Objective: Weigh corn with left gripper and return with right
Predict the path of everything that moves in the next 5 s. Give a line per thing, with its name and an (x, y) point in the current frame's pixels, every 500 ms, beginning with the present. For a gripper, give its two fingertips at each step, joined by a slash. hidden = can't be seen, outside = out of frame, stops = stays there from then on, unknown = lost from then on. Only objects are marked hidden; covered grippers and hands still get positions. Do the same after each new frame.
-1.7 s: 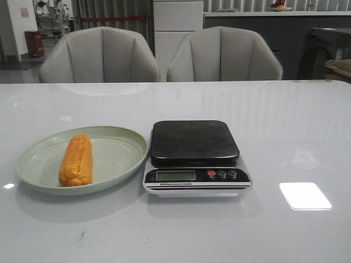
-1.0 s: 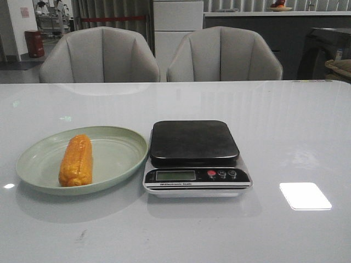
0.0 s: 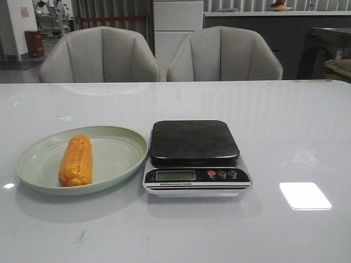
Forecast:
orange corn cob: (77, 161) (77, 161) (77, 161) (77, 161) (77, 161) (76, 161) (110, 137) (168, 121) (191, 134) stops
robot's left gripper: outside outside outside outside (31, 134)/(70, 133) (60, 173)/(97, 170) (92, 159)/(110, 157) (172, 136)/(190, 133) (188, 147)/(222, 142) (168, 107)/(196, 104) (68, 61)/(96, 57)

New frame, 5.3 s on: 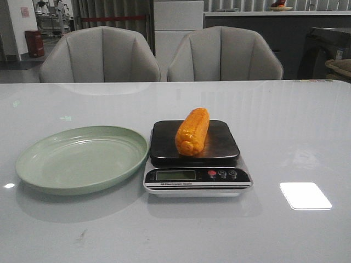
orange corn cob: (192, 132) (192, 132) (192, 132) (192, 132) (192, 132) (192, 132) (192, 132) (192, 132) (192, 132) (168, 138) (122, 150)
robot's right gripper: outside outside outside outside outside outside (261, 73)/(312, 81) (180, 103)/(224, 107) (175, 142)/(213, 147) (146, 129)/(175, 135) (81, 143)/(113, 150)

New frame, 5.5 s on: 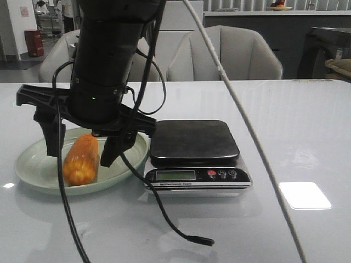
robot's right gripper: (59, 158)/(100, 168) (112, 107)/(155, 114) (207, 39)/(250, 41) (297, 25)/(347, 30) outside outside stops

